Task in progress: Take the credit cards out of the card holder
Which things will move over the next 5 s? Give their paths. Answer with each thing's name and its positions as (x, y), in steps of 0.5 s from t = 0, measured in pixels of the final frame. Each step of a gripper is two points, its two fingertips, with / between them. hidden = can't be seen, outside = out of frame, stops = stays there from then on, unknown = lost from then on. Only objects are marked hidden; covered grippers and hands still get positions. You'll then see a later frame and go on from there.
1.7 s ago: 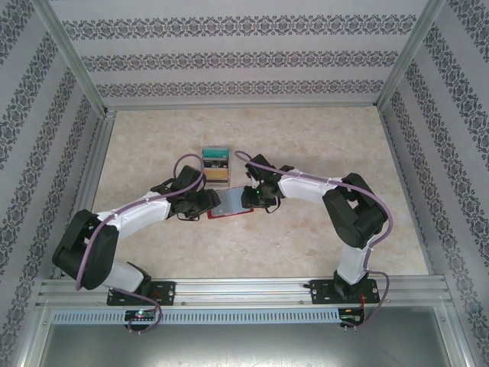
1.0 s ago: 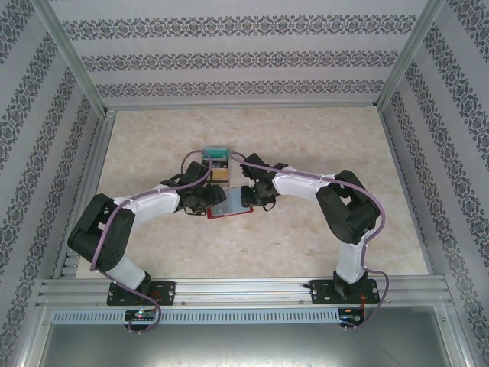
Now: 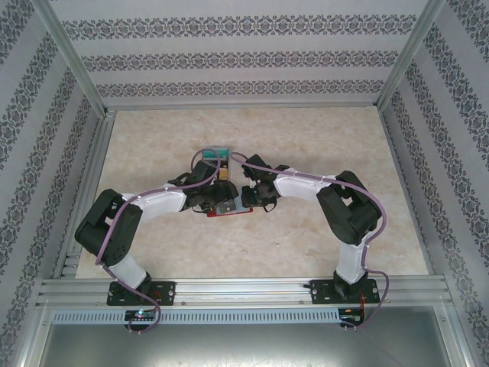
robot's left gripper: (219, 204)/(235, 195) (220, 202)/(241, 192) (216, 197)/(238, 187) (206, 202)/(211, 200) (208, 209)/(211, 208) (209, 209)/(211, 208) (210, 209)/(211, 208) (211, 208)/(211, 208) (211, 208)/(211, 208) (211, 208)/(211, 208) (212, 200)/(212, 200)
robot's right gripper: (246, 204)/(252, 204) (250, 202)/(260, 203) (257, 192)/(267, 194) (235, 195)/(240, 196) (228, 200)/(232, 200) (227, 202)/(231, 203) (228, 200)/(233, 201) (228, 200)/(232, 201) (229, 202)/(229, 203) (237, 202)/(237, 202) (234, 200)/(238, 202)

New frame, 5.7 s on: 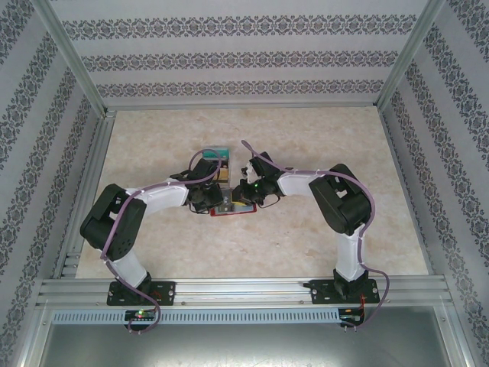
black credit card: (230, 200) (240, 198) (249, 183) (228, 165) hidden hidden hidden hidden (215, 163) stops
robot's left gripper: (218, 204)/(218, 204) (217, 205)/(217, 205) (211, 201)/(215, 200) (169, 194)/(194, 181) (145, 201)/(170, 185) (142, 204)/(168, 188) (143, 206)/(168, 190) (144, 208)/(169, 192) (164, 206)/(183, 194) (193, 208)/(204, 201) (206, 204)/(214, 200)
robot's right gripper: (232, 201)/(234, 202) (241, 200)/(242, 201) (259, 191)/(260, 191) (236, 159)/(237, 158) (216, 162)/(217, 161) (218, 163)/(218, 162) (218, 165)/(218, 163) (219, 163)/(220, 157) (230, 153)/(235, 146) (250, 193)/(256, 191) (249, 200)/(255, 200)

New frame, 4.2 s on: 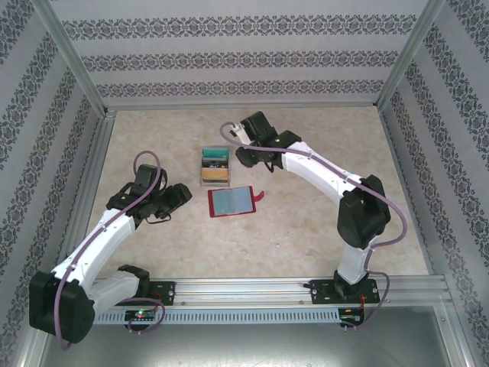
robot's left gripper: (176, 205)/(189, 196) (199, 209)/(209, 203) (209, 202)/(217, 198) (212, 204)/(219, 201) (219, 202)/(230, 197) (222, 200)/(233, 196) (220, 202)/(237, 195) (211, 201)/(230, 194) (214, 204)/(231, 198) (216, 203)/(237, 195) (216, 203)/(238, 195)
robot's right gripper: (241, 156)/(248, 151) (250, 200)/(256, 199) (249, 200)/(255, 199) stops

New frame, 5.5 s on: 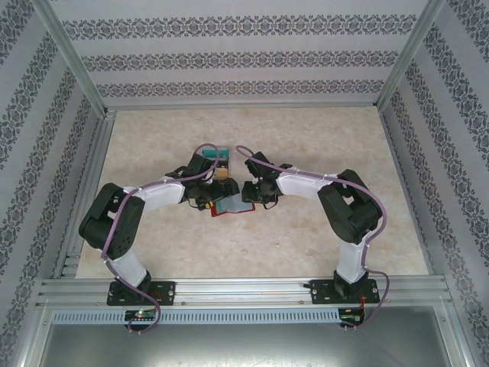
robot's left gripper: (216, 203)/(237, 194) (218, 202)/(238, 193) (220, 202)/(240, 193) (221, 201)/(241, 192) (212, 199)/(234, 192) (215, 201)/(236, 194) (216, 202)/(237, 195) (219, 201)/(239, 193) (222, 199)/(242, 191) (220, 191)/(241, 185) (213, 200)/(216, 199)
robot's right gripper: (246, 199)/(254, 200) (249, 199)/(256, 200) (249, 199)/(256, 200) (249, 199)/(256, 200) (247, 199)/(254, 199) (247, 199)/(254, 199) (247, 199)/(254, 199) (247, 199)/(254, 199) (247, 198)/(254, 199) (256, 194)/(263, 195) (235, 190)/(239, 191)

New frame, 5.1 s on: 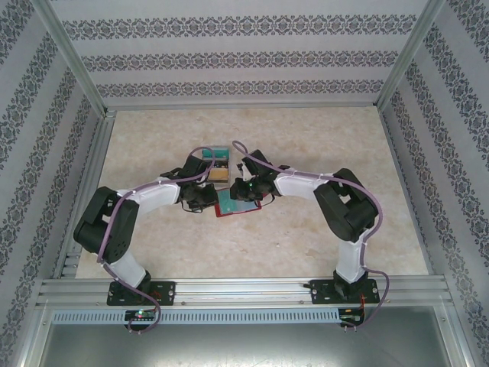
teal credit card: (228, 201) (228, 201) (228, 201) (228, 201) (229, 201) (232, 200) (235, 199) (235, 199) (235, 199) (233, 181) (230, 162)
robot's left gripper: (214, 203)/(216, 202) (215, 206)/(217, 206) (217, 199)/(219, 199) (218, 204)/(220, 204) (219, 204)/(220, 203) (220, 203)/(220, 203) (219, 202)/(221, 202) (225, 202)/(226, 202) (226, 203)/(227, 203) (226, 203)/(226, 203) (207, 178)/(227, 170)
robot's right gripper: (232, 196)/(234, 197) (230, 199)/(234, 200) (233, 196)/(237, 197) (233, 199)/(238, 200) (235, 200)/(235, 200) (241, 197)/(242, 197) (239, 196)/(243, 198) (237, 197)/(241, 199) (237, 197)/(237, 198) (252, 193)/(253, 193) (257, 178)/(257, 178)

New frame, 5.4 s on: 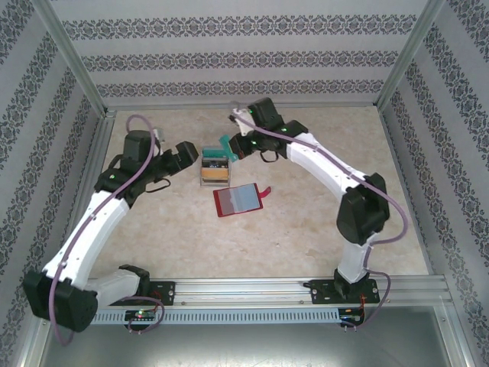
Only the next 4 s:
teal credit card: (228, 148) (211, 145) hidden hidden hidden hidden (215, 153) stops
robot's left gripper: (172, 165)/(195, 153) (141, 183)/(166, 169) (132, 197)/(158, 181) (135, 197)/(160, 182) (137, 198)/(163, 182) (139, 200)/(164, 184) (140, 196)/(167, 182) (139, 184)/(167, 176) (133, 180)/(160, 175)
robot's right gripper: (232, 147)/(232, 147) (216, 146)/(216, 146) (209, 153)/(209, 152) (213, 155)/(213, 154) (215, 158)/(216, 153) (216, 156)/(218, 149) (225, 141)/(237, 126) (290, 140)/(318, 137) (319, 169)/(346, 170)

